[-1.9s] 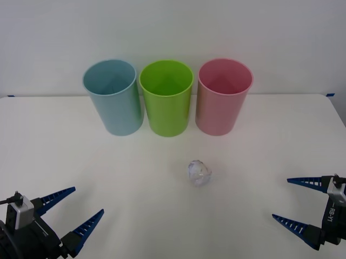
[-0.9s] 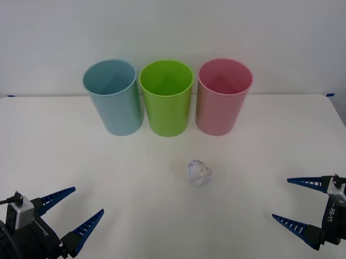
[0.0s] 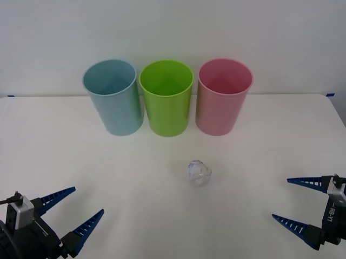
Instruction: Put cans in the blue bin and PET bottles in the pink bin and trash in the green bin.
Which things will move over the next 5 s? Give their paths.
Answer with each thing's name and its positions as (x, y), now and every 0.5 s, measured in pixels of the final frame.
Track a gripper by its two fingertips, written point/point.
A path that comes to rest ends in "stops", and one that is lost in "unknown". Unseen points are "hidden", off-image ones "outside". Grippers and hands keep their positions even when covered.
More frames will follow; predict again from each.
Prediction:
robot's right gripper: (276, 215)/(289, 182) (280, 208)/(293, 174) (291, 192)/(308, 154) (279, 186)/(295, 149) (256, 183)/(270, 147) (230, 174)/(243, 142) (210, 175)/(222, 144) (200, 177)/(213, 148) (198, 181)/(211, 153) (193, 182)/(206, 155) (192, 185)/(205, 158)

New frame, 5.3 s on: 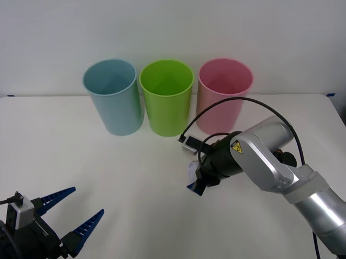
crumpled white paper ball: (200, 173) (200, 173) (200, 173) (198, 166) (198, 156) (207, 126) (217, 95) (212, 64) (184, 47) (170, 52) (168, 59)
robot's right gripper: (188, 186)/(202, 160) (187, 186)/(200, 160) (190, 180)/(198, 165) (191, 175)/(194, 171) (193, 162)/(196, 157) (213, 145)/(216, 140) (222, 110)/(225, 105) (202, 63)/(206, 59) (173, 46)/(177, 43) (159, 53)/(163, 50) (158, 62)/(162, 59)

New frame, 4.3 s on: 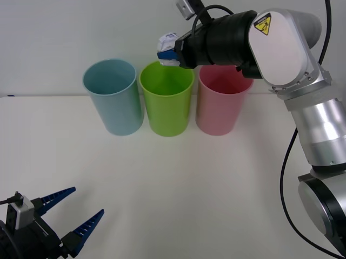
crumpled white paper ball: (170, 50) (169, 57) (167, 64) (166, 69) (166, 72) (168, 91) hidden hidden hidden hidden hidden
robot's right gripper: (163, 51)/(167, 47) (157, 59)/(161, 55) (159, 66)/(163, 62) (161, 71)/(165, 67) (161, 72)/(164, 68) (152, 78)/(172, 58) (149, 71)/(172, 50) (172, 50)/(196, 28) (221, 95)/(240, 67) (243, 141)/(258, 111) (255, 168)/(264, 135)

